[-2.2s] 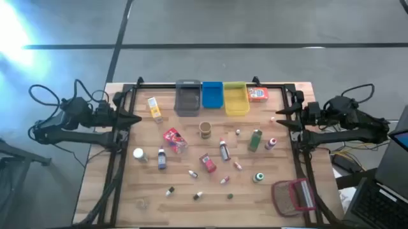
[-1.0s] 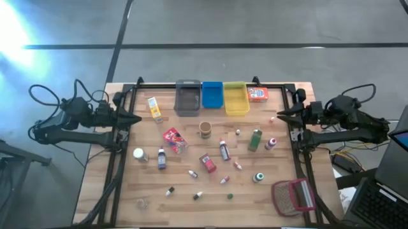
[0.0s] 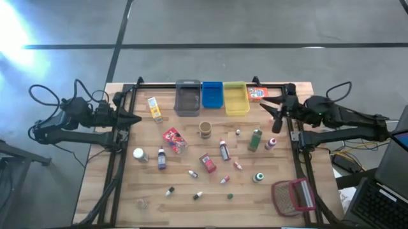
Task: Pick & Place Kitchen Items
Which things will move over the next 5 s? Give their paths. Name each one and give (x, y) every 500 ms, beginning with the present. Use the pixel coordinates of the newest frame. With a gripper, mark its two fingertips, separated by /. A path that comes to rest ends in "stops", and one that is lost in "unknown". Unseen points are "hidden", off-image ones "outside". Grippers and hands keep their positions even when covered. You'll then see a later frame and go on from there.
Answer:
robot's right gripper: (259, 104)/(261, 99) (255, 112)/(256, 108) (272, 122)/(273, 120) (260, 130)/(262, 126) (249, 133)/(250, 127) (240, 130)/(241, 124) (237, 131)/(237, 125) (237, 132)/(237, 128) stops

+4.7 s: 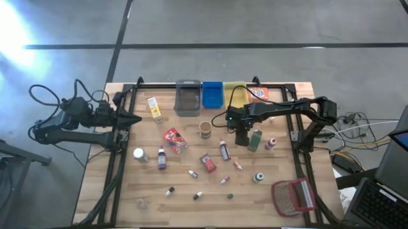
robot's right gripper: (237, 134)/(237, 130) (237, 132)/(238, 130) (237, 132)/(238, 130) (238, 128)/(238, 126) (234, 101)/(234, 99) (231, 89)/(232, 87) (225, 87)/(226, 86) (227, 89)/(228, 88) (226, 91)/(227, 89) (226, 92)/(228, 88) (227, 89)/(229, 84)

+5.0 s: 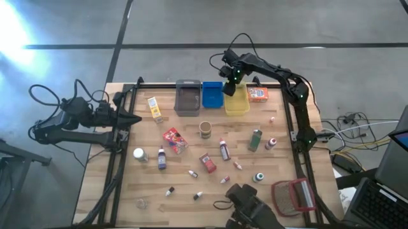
robot's right gripper: (227, 89)/(229, 84) (234, 91)/(235, 87) (248, 96)/(249, 94) (259, 105)/(259, 104) (250, 112)/(251, 109) (252, 119)/(253, 116) (255, 129)/(255, 126) (255, 135)/(256, 131) (259, 130)/(259, 129) stops

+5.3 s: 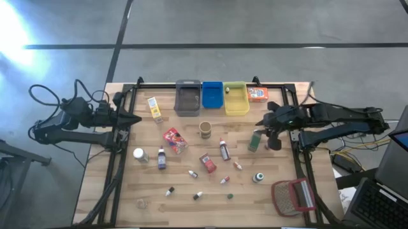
robot's left gripper: (150, 120)/(150, 120) (150, 120)/(150, 120) (150, 120)/(150, 120) (150, 120)/(150, 120) (150, 120)/(150, 120) (150, 120)/(150, 120) (150, 120)/(150, 120) (150, 120)/(150, 120) (150, 120)/(150, 120) (150, 120)/(150, 120) (150, 109)/(150, 109)
robot's right gripper: (257, 131)/(257, 125) (281, 117)/(282, 110) (297, 113)/(298, 105) (293, 113)/(294, 106) (294, 112)/(294, 107) (300, 96)/(301, 94) (294, 104)/(295, 103) (288, 111)/(289, 108) (287, 114)/(288, 110) stops

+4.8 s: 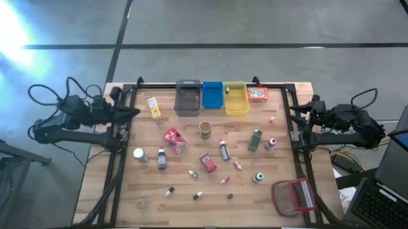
robot's left gripper: (150, 112)/(150, 112) (155, 103)/(155, 103) (147, 82)/(151, 84) (155, 85)/(161, 89) (176, 90)/(180, 96) (191, 107)/(194, 112) (195, 113)/(198, 122) (196, 117)/(199, 128) (201, 121)/(204, 132) (204, 122)/(207, 132) (204, 122)/(207, 132)

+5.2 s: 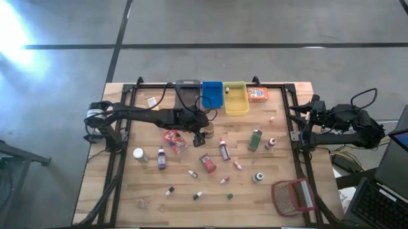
small brown mug: (208, 130) (208, 130) (208, 130) (208, 130) (208, 130) (208, 130) (208, 128) (203, 112) (194, 87) (190, 81) (191, 83)
robot's left gripper: (204, 122)/(207, 132) (204, 121)/(207, 133) (207, 120)/(210, 133) (209, 121)/(212, 134) (209, 122)/(212, 133) (210, 122)/(212, 133) (209, 122)/(212, 133) (203, 102)/(207, 112) (187, 76)/(195, 83) stops

